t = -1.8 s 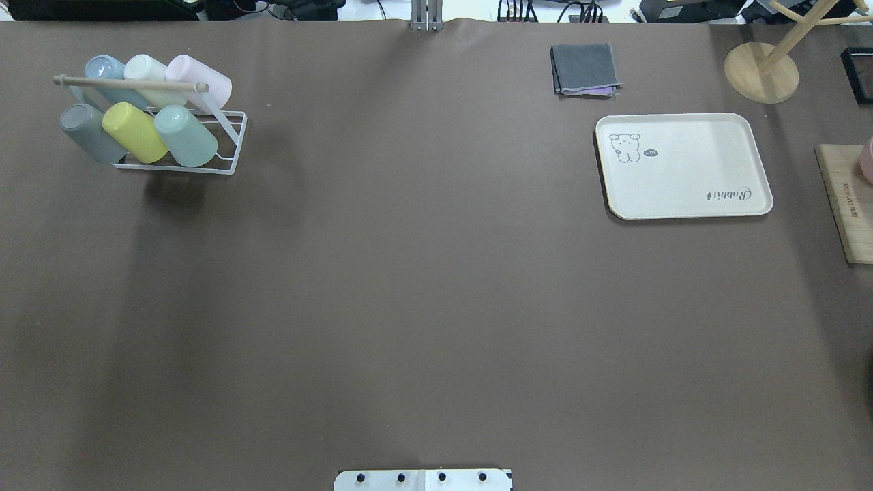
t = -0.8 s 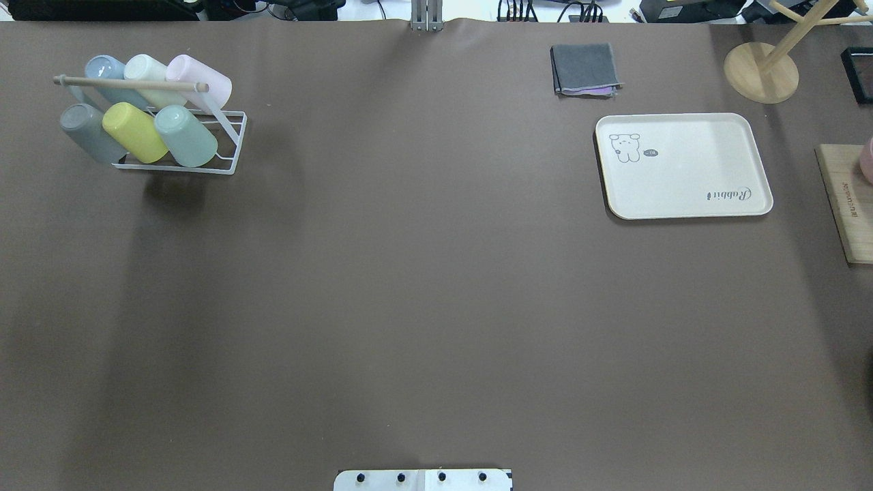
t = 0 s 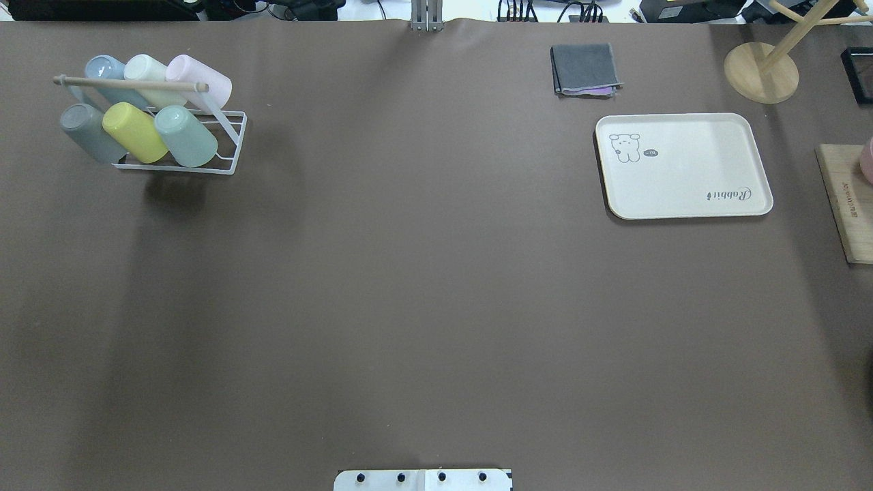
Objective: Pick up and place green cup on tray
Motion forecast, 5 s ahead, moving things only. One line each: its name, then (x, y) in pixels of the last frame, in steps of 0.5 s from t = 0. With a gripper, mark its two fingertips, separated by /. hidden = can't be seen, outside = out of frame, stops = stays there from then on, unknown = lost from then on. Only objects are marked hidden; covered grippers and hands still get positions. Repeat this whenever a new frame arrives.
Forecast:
robot's left gripper: outside outside outside outside outside outside outside outside/(54, 181) (80, 174)/(141, 187) (166, 191)/(214, 231) (205, 198)/(221, 257)
robot's right gripper: outside outside outside outside (852, 153)/outside (785, 130)/(831, 131) (772, 144)/(813, 145) (758, 157)/(796, 157) (747, 166)/(782, 165) (747, 171)/(772, 169) (760, 166)/(762, 165)

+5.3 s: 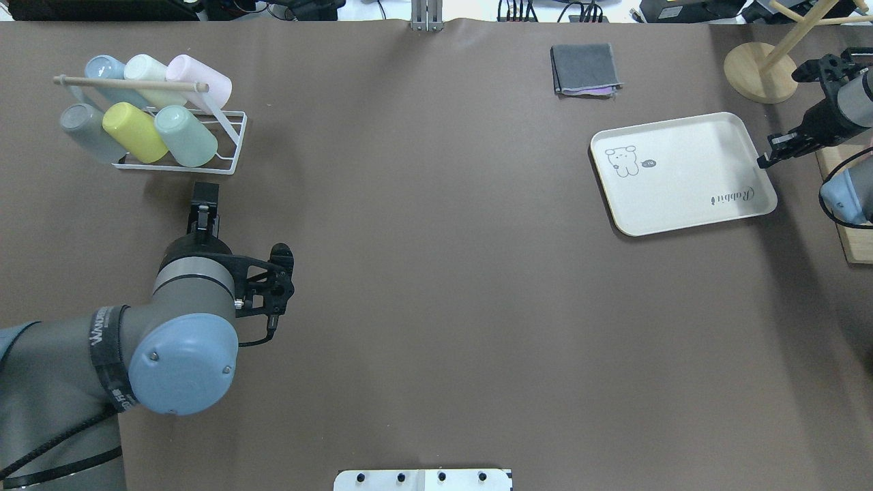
white rectangular tray: (683, 173) (674, 173) (614, 175) (548, 177) (482, 178) (450, 191) (430, 205) stops
green cup: (186, 135) (186, 135) (186, 135) (186, 135) (186, 135) (186, 135) (186, 135) (186, 135) (186, 134) (184, 127) (176, 110)
robot's left gripper: (208, 193)/(201, 250) (213, 158)/(171, 200) (212, 136)/(163, 163) (189, 152)/(139, 173) (202, 163)/(149, 179) (222, 167)/(170, 181) (224, 154)/(172, 169) (219, 136)/(165, 148) (213, 131)/(159, 143) (211, 124)/(166, 134) (196, 104)/(156, 114)
robot's right gripper: (761, 164)/(762, 164) (754, 162)/(755, 162) (726, 147)/(727, 147) (659, 150)/(660, 150) (571, 177)/(571, 177) (515, 202)/(516, 202) (505, 214)/(506, 214) (549, 185)/(571, 188) (654, 130)/(705, 127) (817, 112)/outside outside

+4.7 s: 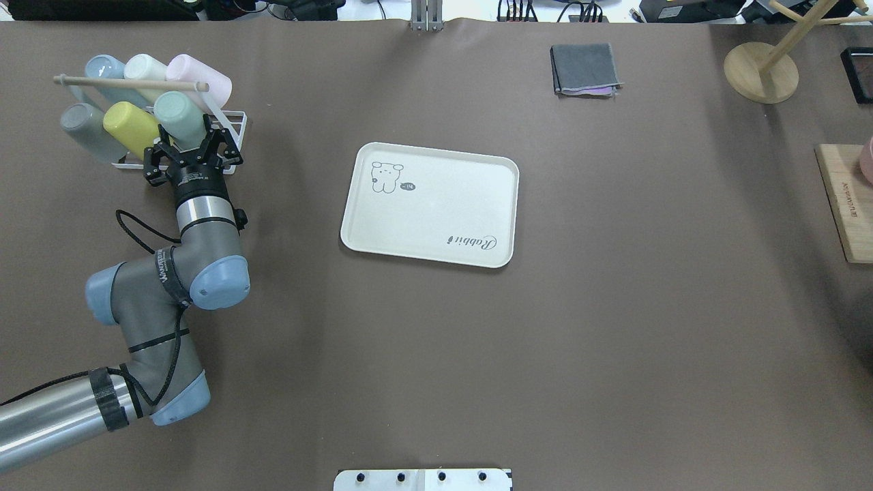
green cup: (181, 120) (170, 100) (143, 90) (133, 80) (225, 69) (301, 99) (378, 129) (452, 159) (460, 180) (452, 183) (445, 180)
robot's left gripper: (204, 116)/(164, 125) (194, 94)/(153, 104) (169, 86)/(127, 97) (149, 74)/(107, 89) (246, 57)/(222, 83) (319, 97)/(322, 137) (398, 120)/(413, 158) (442, 147)/(460, 182) (450, 169)/(469, 201) (439, 173)/(460, 201) (433, 170)/(454, 197)

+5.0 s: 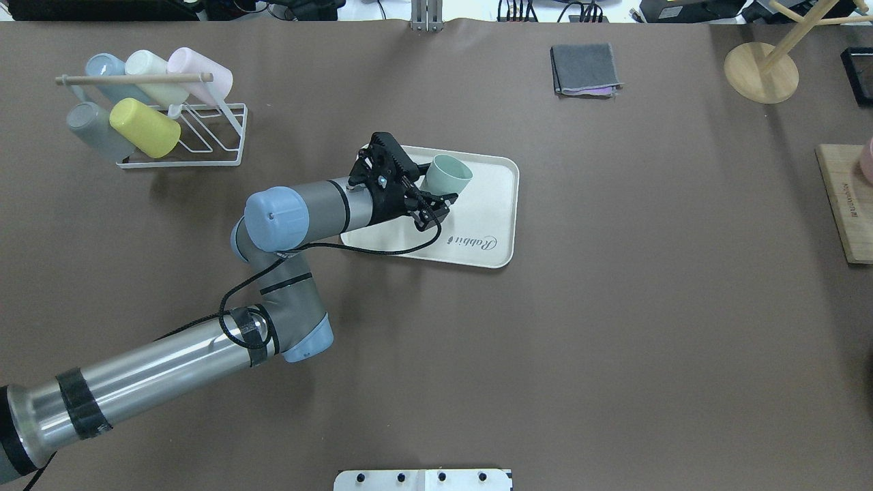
green cup: (445, 180) (443, 180) (442, 180) (440, 180) (438, 179) (435, 176) (433, 174) (432, 175) (432, 177) (426, 179) (425, 180)
robot's left gripper: (433, 170)/(454, 197) (432, 163)/(453, 191) (431, 169)/(452, 197) (429, 169)/(449, 197) (424, 166)/(445, 195) (422, 164)/(443, 193) (420, 162)/(442, 193) (419, 160)/(441, 192) (418, 159)/(442, 192) (415, 157)/(442, 196) (426, 145)/(456, 187)

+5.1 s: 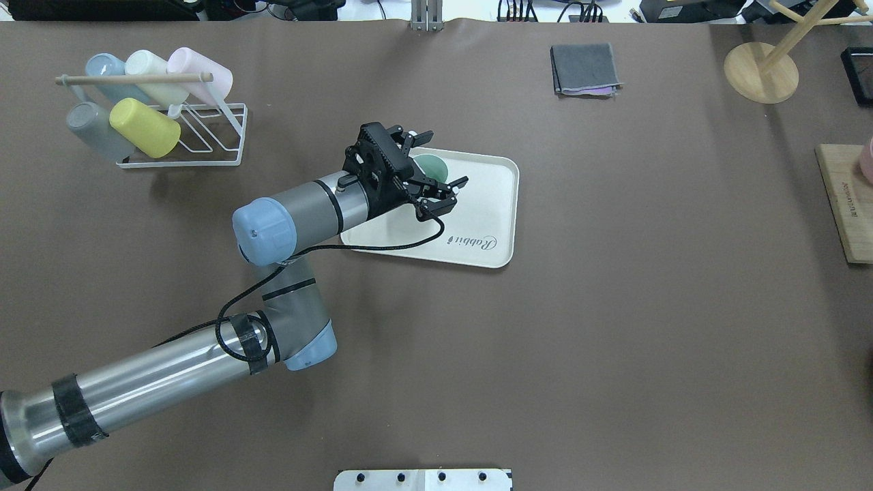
robot's left gripper: (435, 136)/(467, 178) (442, 52)/(483, 98) outside/(336, 20) outside/(114, 5) outside outside outside outside outside outside outside

